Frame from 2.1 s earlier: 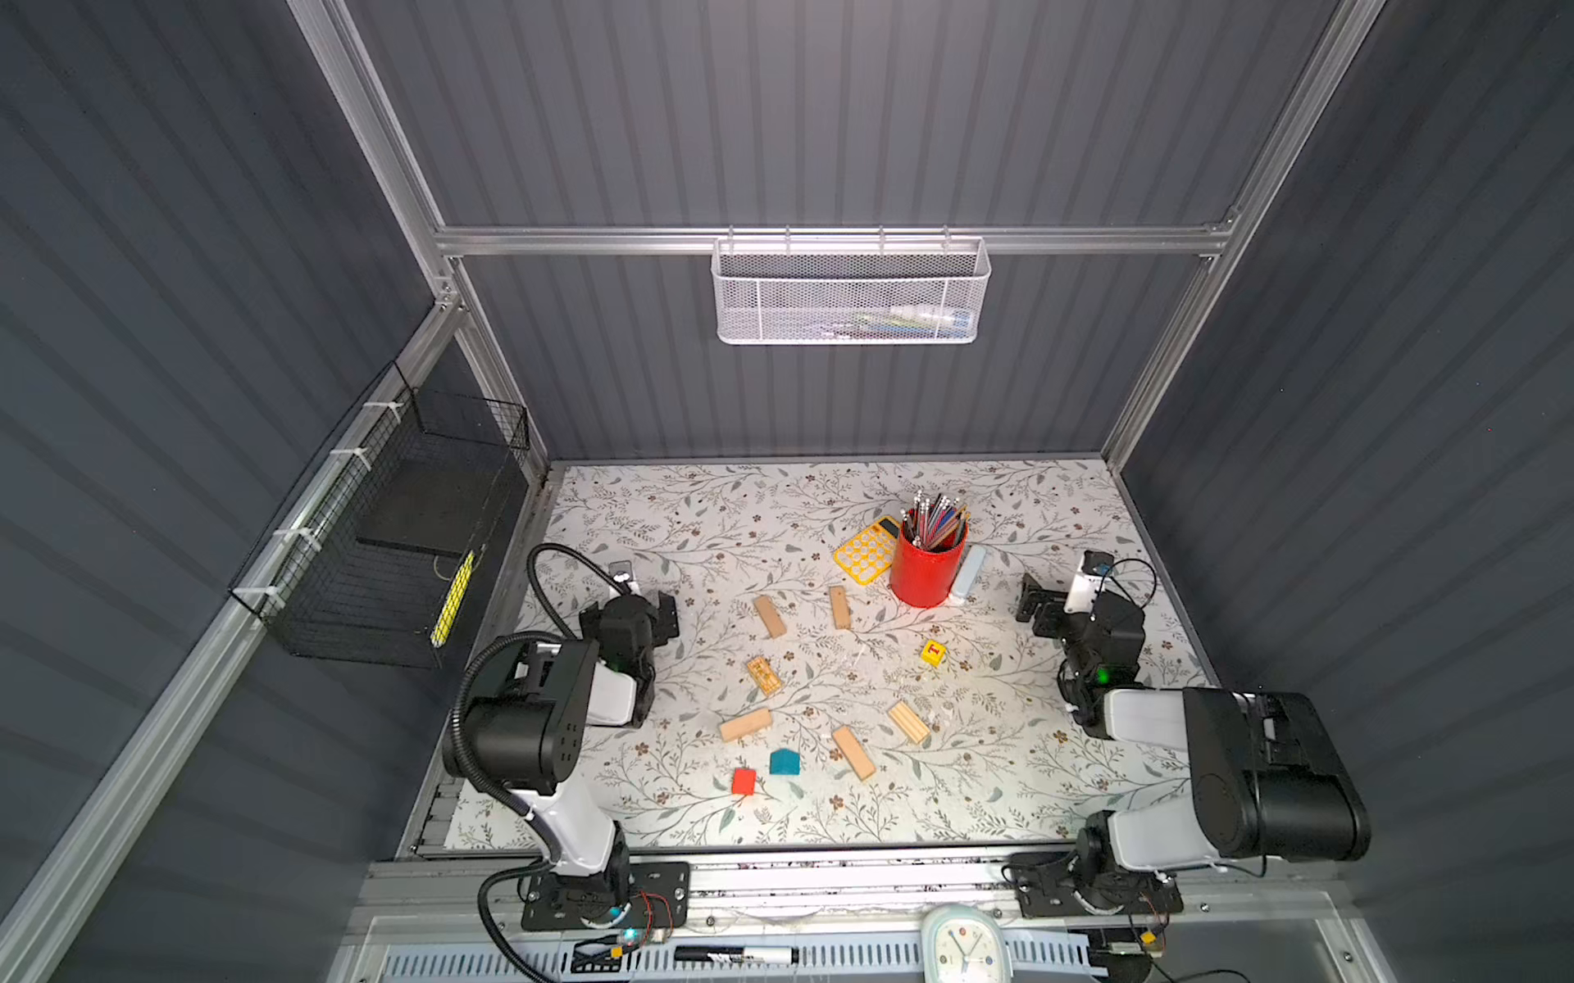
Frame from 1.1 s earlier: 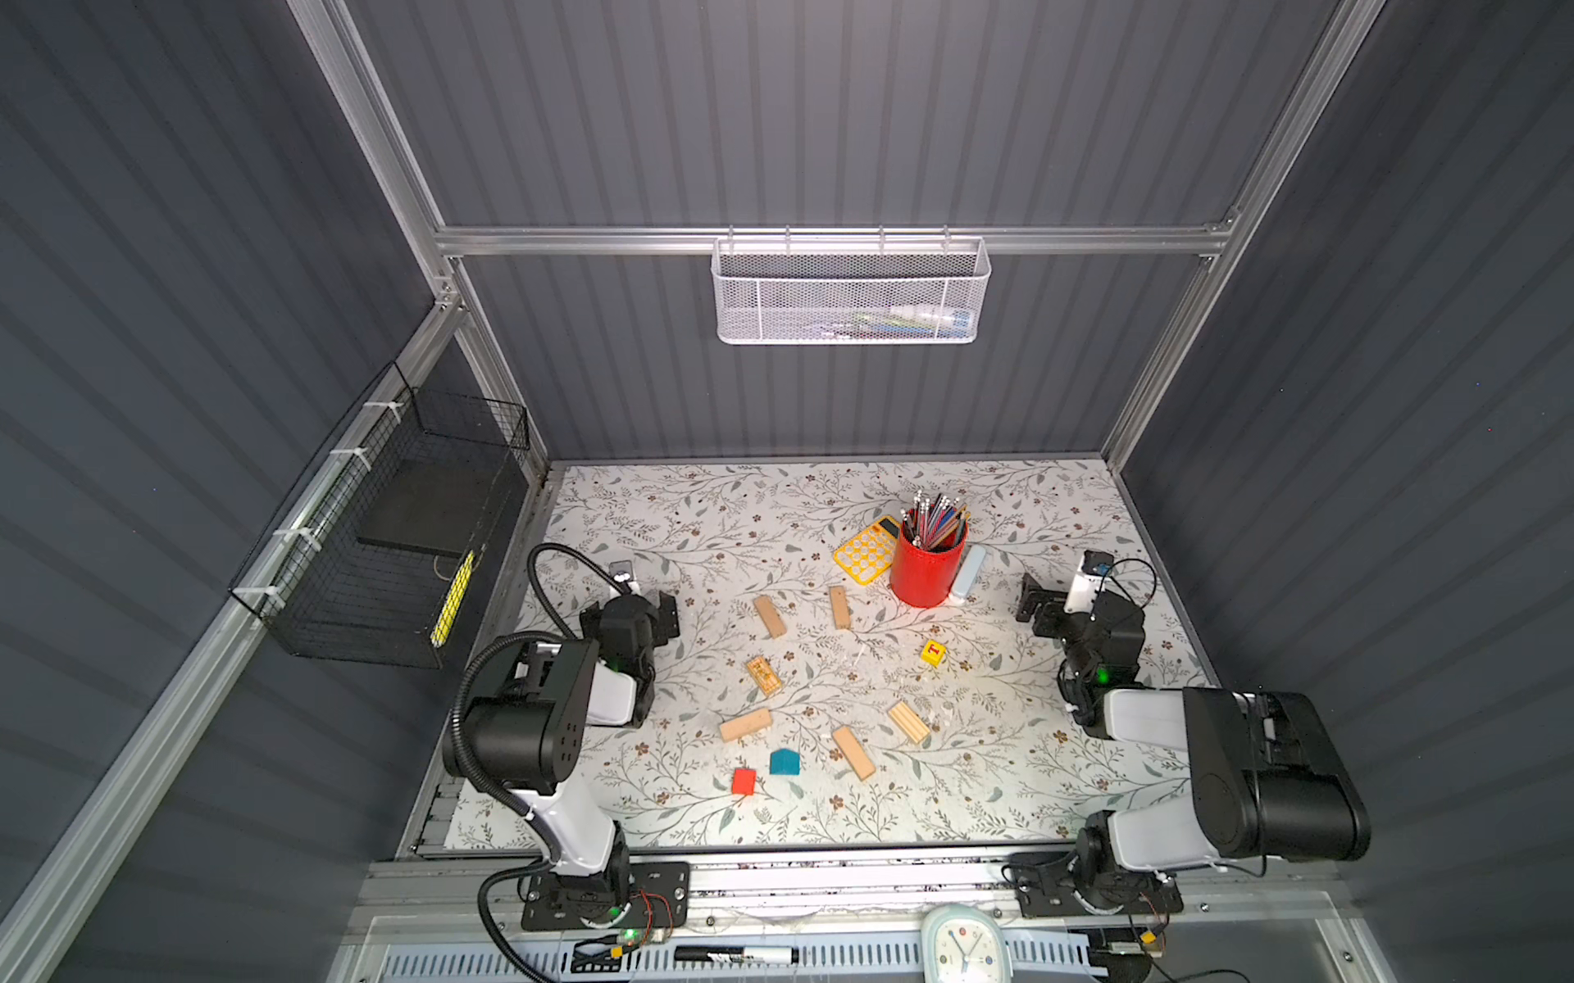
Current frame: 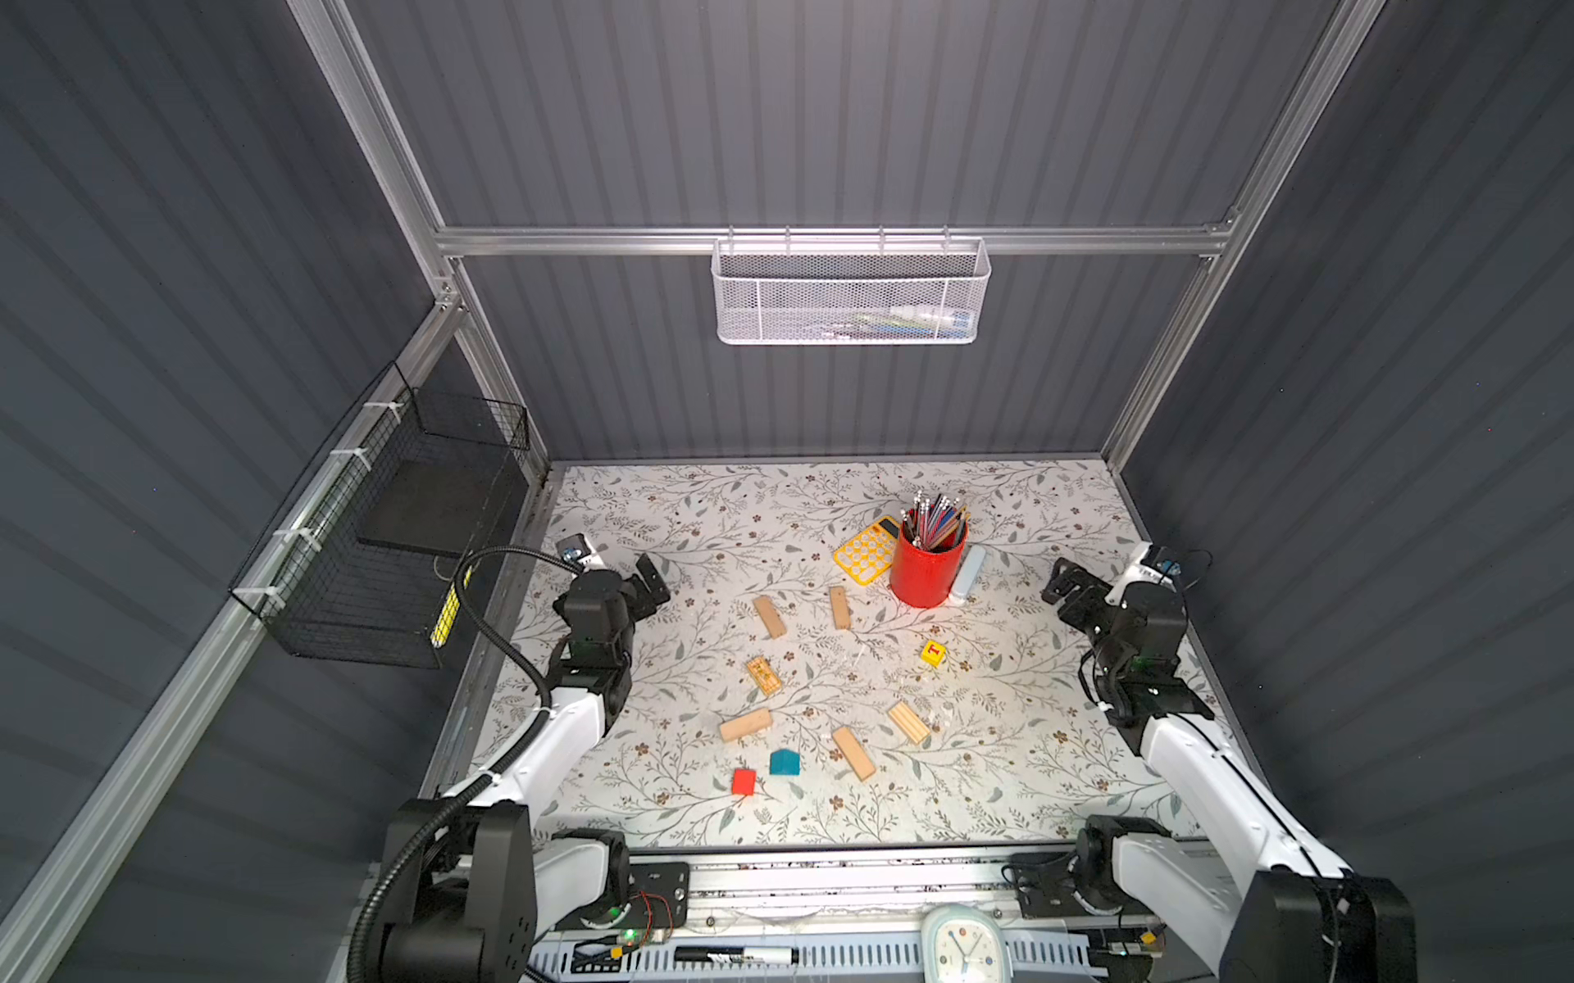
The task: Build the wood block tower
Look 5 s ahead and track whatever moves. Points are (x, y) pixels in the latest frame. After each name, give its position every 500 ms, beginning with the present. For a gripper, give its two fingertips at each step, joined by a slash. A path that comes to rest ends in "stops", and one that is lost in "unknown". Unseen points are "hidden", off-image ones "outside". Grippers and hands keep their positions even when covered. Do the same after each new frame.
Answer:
plain wooden block: (770, 617) (770, 617) (770, 617) (770, 617) (770, 617) (770, 617) (770, 617) (771, 619) (786, 634) (815, 662) (819, 664)
robot's left gripper: (586, 582)/(644, 557) (620, 590)/(672, 560) (702, 609)/(755, 586) (757, 615)/(804, 602) (752, 623)/(791, 615) (758, 614)/(787, 606) (759, 612)/(781, 606) (763, 616)/(776, 613) (789, 639)/(803, 637) (810, 660)/(824, 659) (814, 663)/(830, 663)
robot's right gripper: (1059, 561)/(1112, 591) (1031, 572)/(1079, 604) (954, 609)/(1006, 626) (902, 648)/(954, 655) stops

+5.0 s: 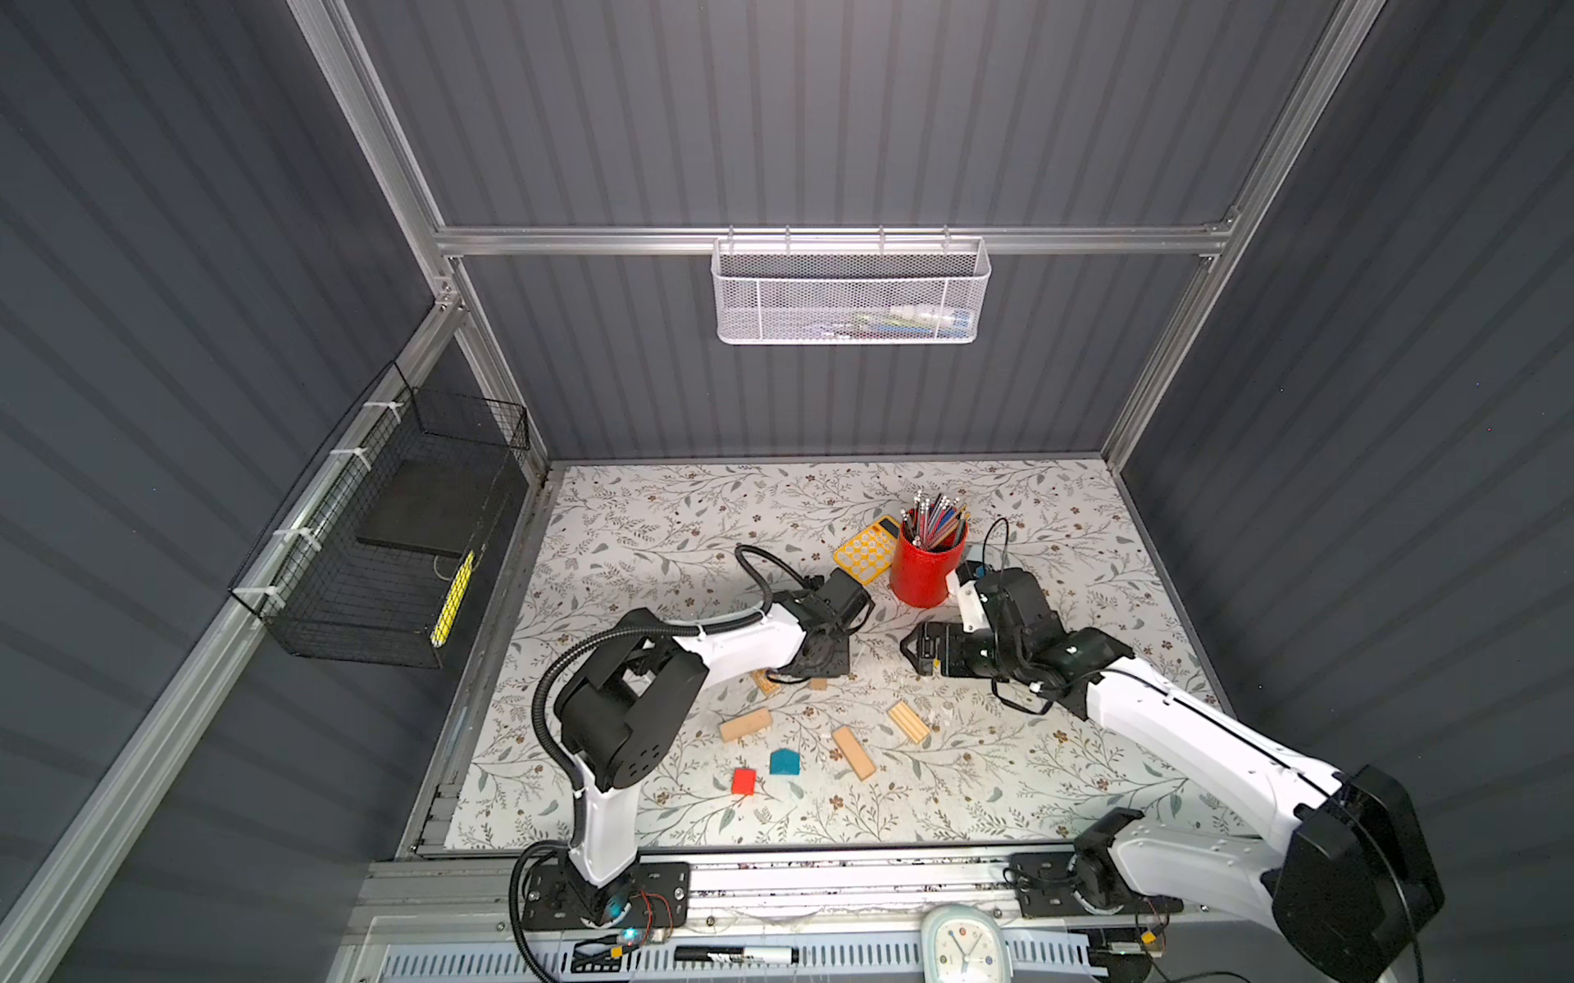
robot's left gripper: (814, 663)/(831, 663) (805, 664)/(832, 664) (768, 645)/(802, 641) (736, 651)/(771, 643) (729, 643)/(764, 632) (729, 642)/(765, 632) (729, 645)/(766, 634) (753, 650)/(784, 640) (770, 661)/(797, 651) stops
robot's right gripper: (902, 647)/(954, 650) (901, 643)/(954, 645) (858, 629)/(911, 622) (831, 621)/(871, 615) (828, 609)/(855, 607) (829, 606)/(850, 605) (831, 608)/(846, 607) (851, 626)/(866, 626) (842, 666)/(857, 668) stops

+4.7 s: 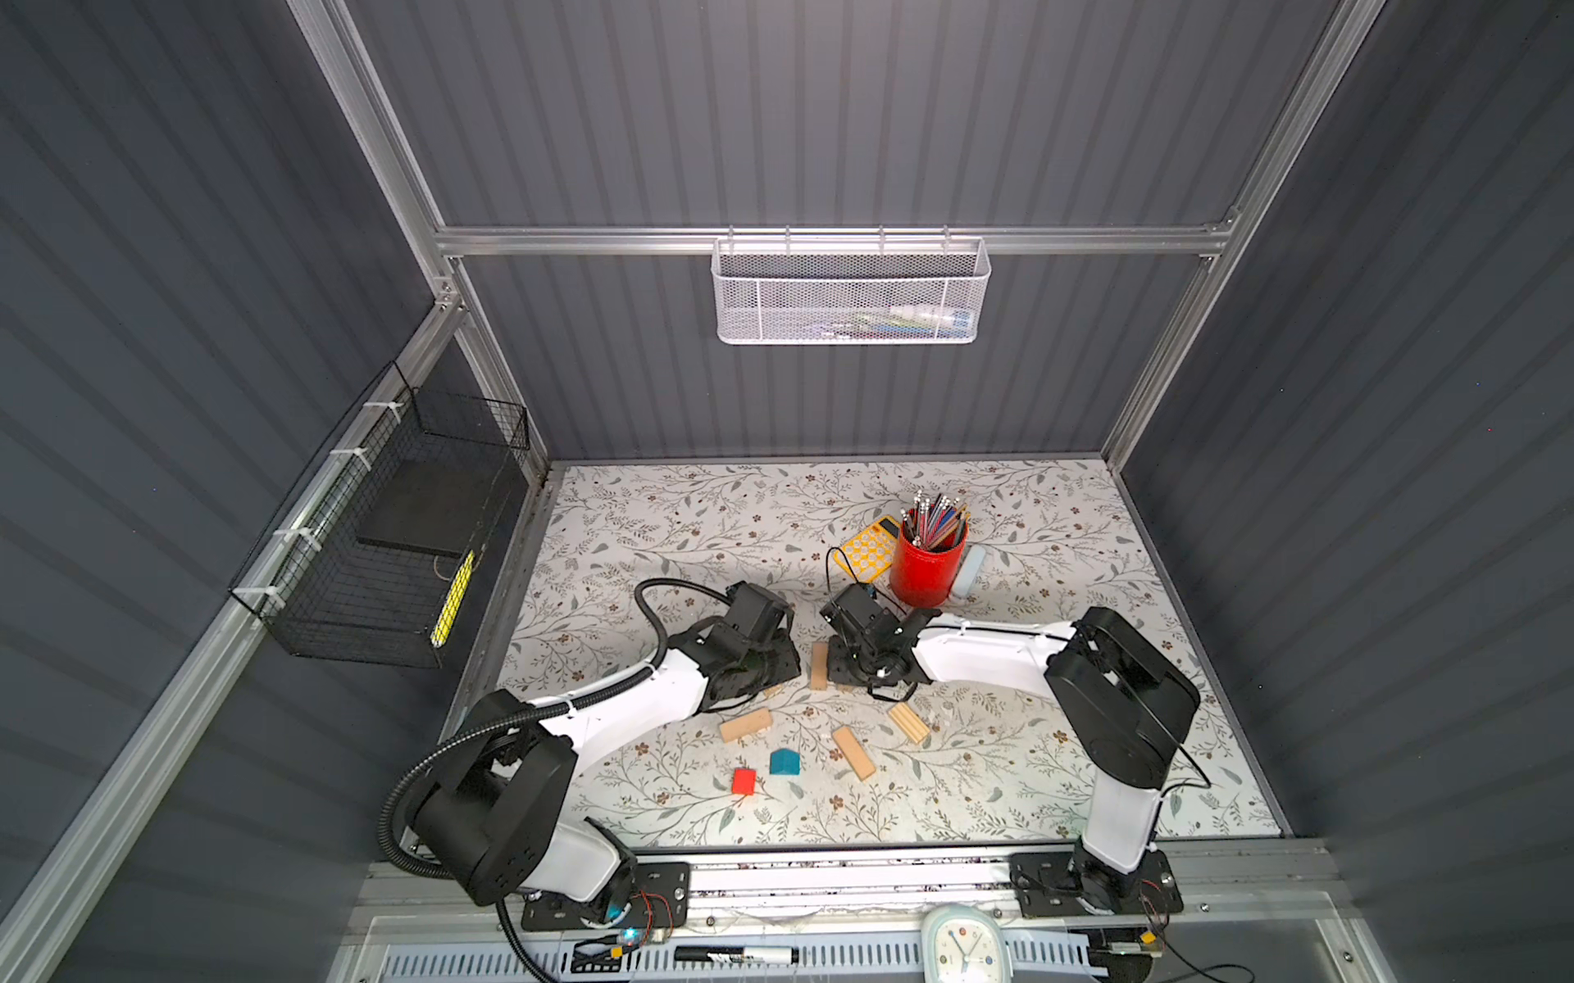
robot's left gripper: (777, 666)/(799, 657) (782, 669)/(803, 660) (792, 675)/(809, 668) (808, 673)/(819, 668) (815, 672)/(823, 668) (815, 672)/(823, 668) (816, 671)/(824, 668) (814, 670)/(822, 667) (793, 657)/(806, 652) (733, 697)/(766, 691) (717, 710)/(763, 711)
robot's right gripper: (834, 667)/(849, 668) (838, 660)/(860, 664) (842, 670)/(858, 675) (839, 669)/(849, 673) (839, 668)/(846, 670) (839, 667)/(846, 669) (838, 667)/(848, 669) (842, 664)/(856, 667) (845, 663)/(869, 664) (840, 705)/(874, 699) (833, 706)/(874, 702)

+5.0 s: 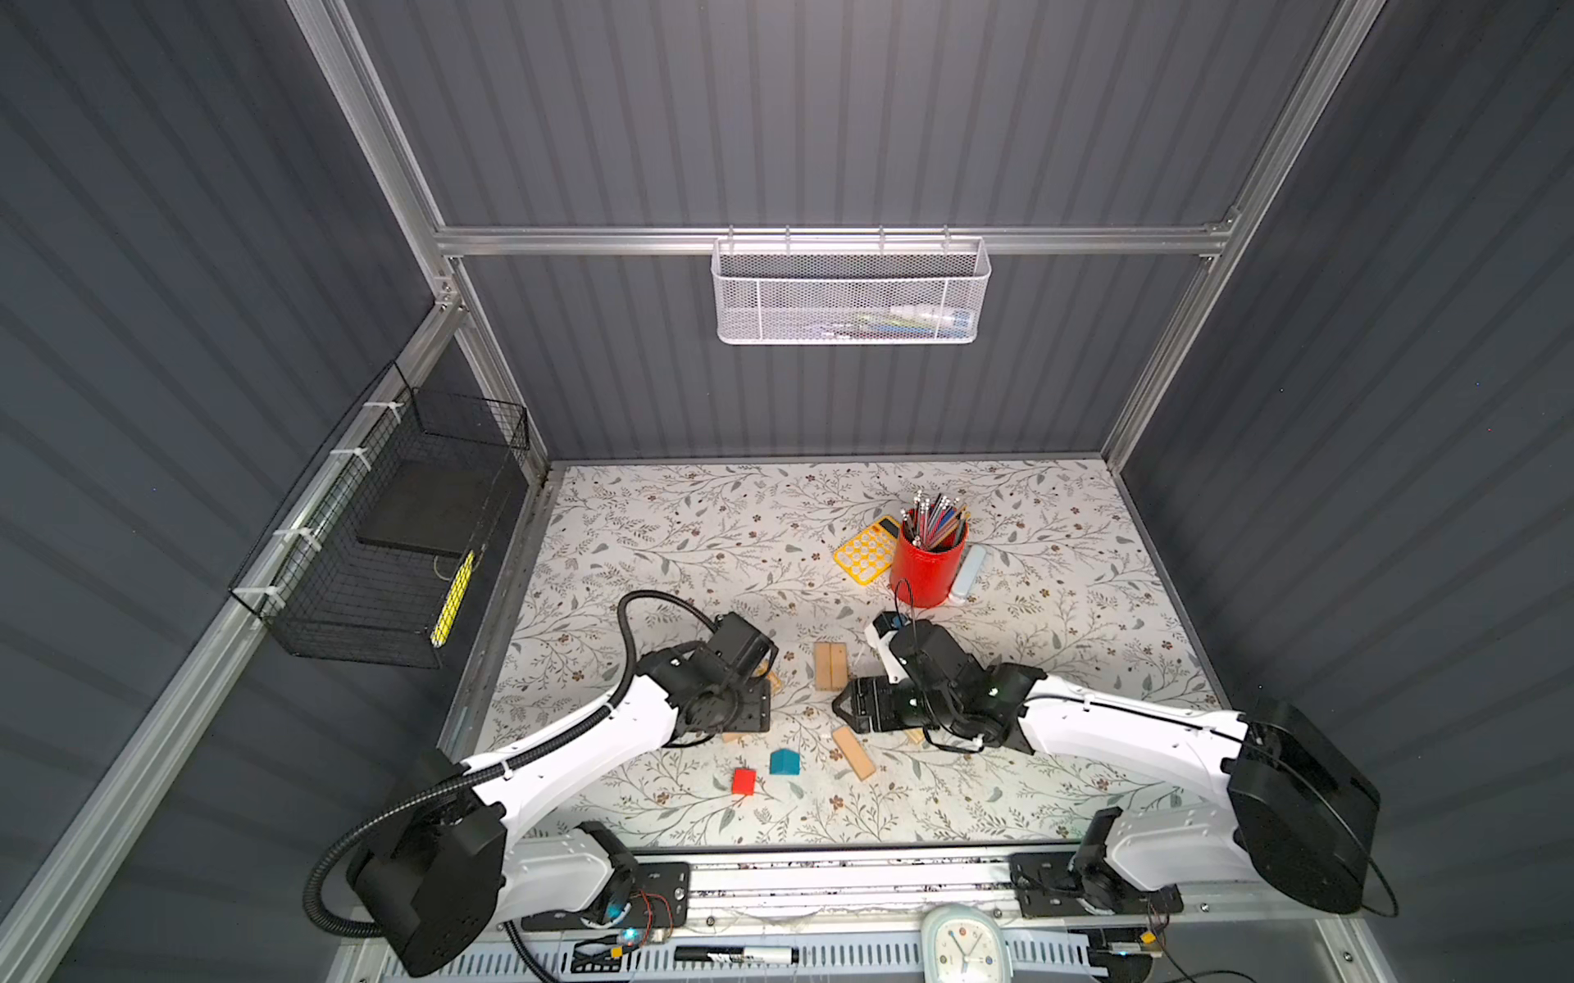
plain wooden block: (745, 725) hidden hidden (745, 725) (744, 727) (741, 729) (739, 730) hidden hidden (824, 661) (824, 661)
robot's left gripper: (717, 710)/(763, 710) (722, 711)/(772, 719) (723, 710)/(765, 718) (723, 700)/(764, 703) (735, 717)/(779, 726) (736, 719)/(760, 721) (732, 730)/(746, 731) (744, 699)/(759, 698) (801, 666)/(816, 666) (816, 667)/(830, 667) (820, 662)/(834, 662)
robot's right gripper: (834, 707)/(874, 703) (831, 701)/(878, 697) (831, 700)/(881, 695) (831, 700)/(883, 695) (831, 700)/(882, 696) (831, 700)/(883, 695) (831, 699)/(883, 695) (841, 685)/(891, 685) (872, 677)/(921, 686) stops

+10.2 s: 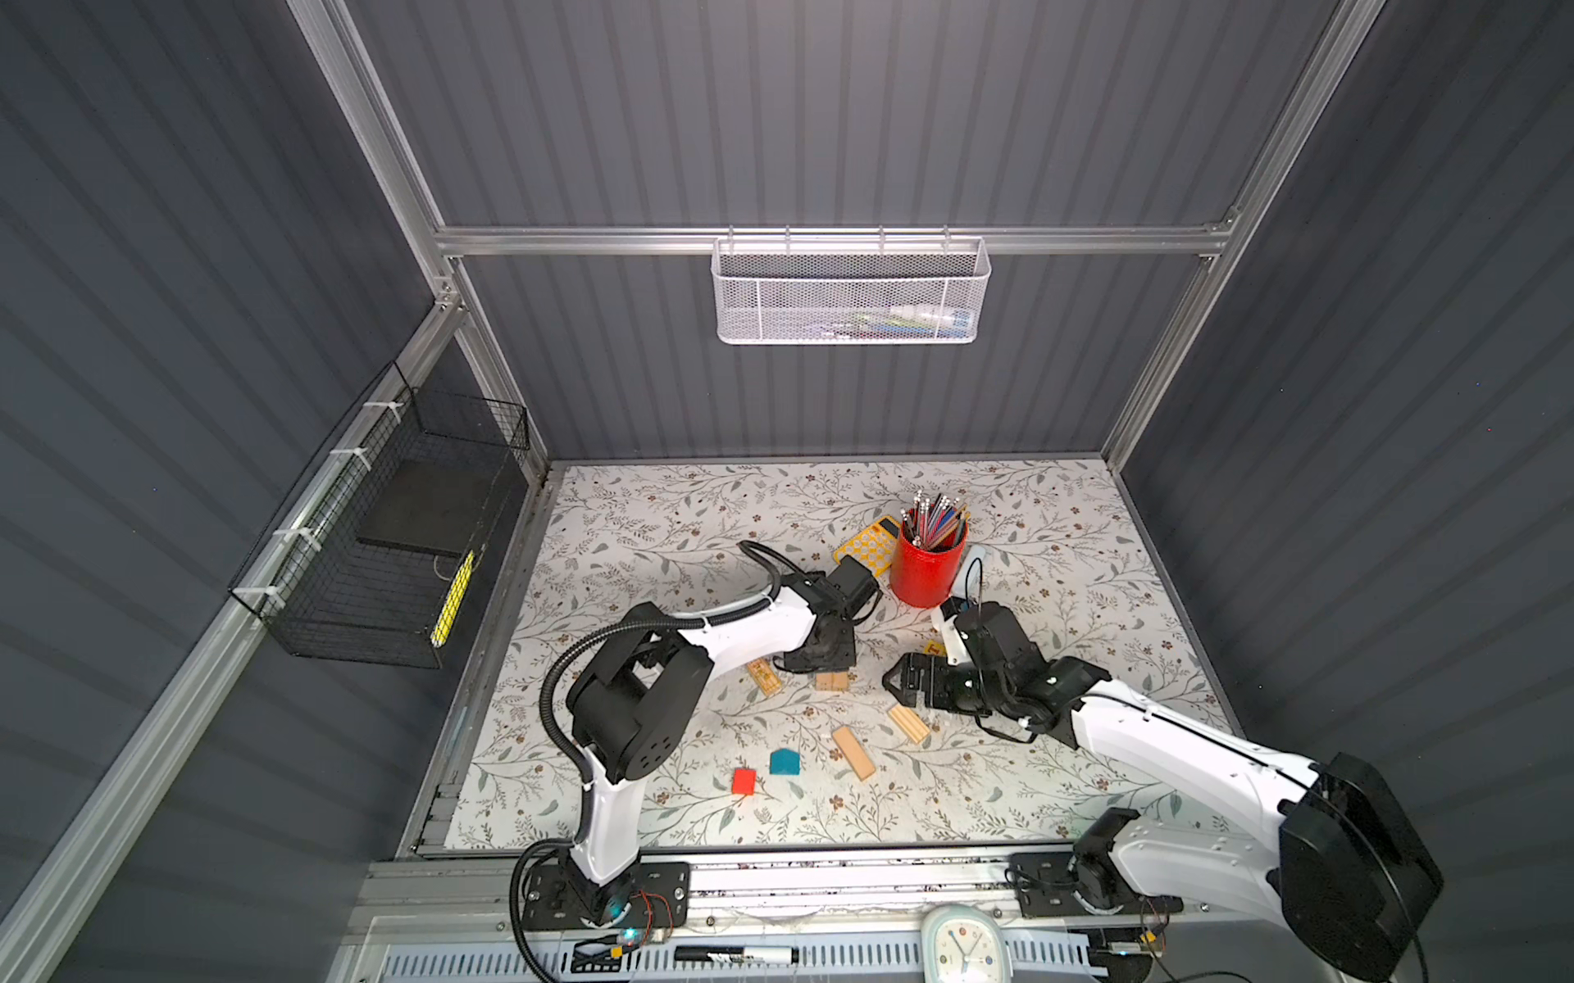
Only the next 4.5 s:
plain wooden block: (853, 752) (853, 752) (853, 752) hidden (853, 752) (853, 752) (853, 752) (860, 711) (859, 671) (847, 663)
robot's left gripper: (815, 663)/(836, 662) (793, 646)/(844, 641) (741, 666)/(805, 660) (718, 685)/(783, 677) (711, 693)/(775, 682) (710, 697)/(774, 685) (712, 695)/(775, 683) (731, 679)/(782, 668) (752, 664)/(788, 652) (763, 662)/(794, 651)
robot's right gripper: (884, 681)/(935, 690) (878, 685)/(932, 687) (860, 748)/(907, 729) (843, 759)/(874, 744) (839, 756)/(862, 746) (841, 758)/(861, 748) (843, 756)/(858, 748) (854, 707)/(870, 704) (848, 667)/(864, 668) (838, 664)/(853, 665)

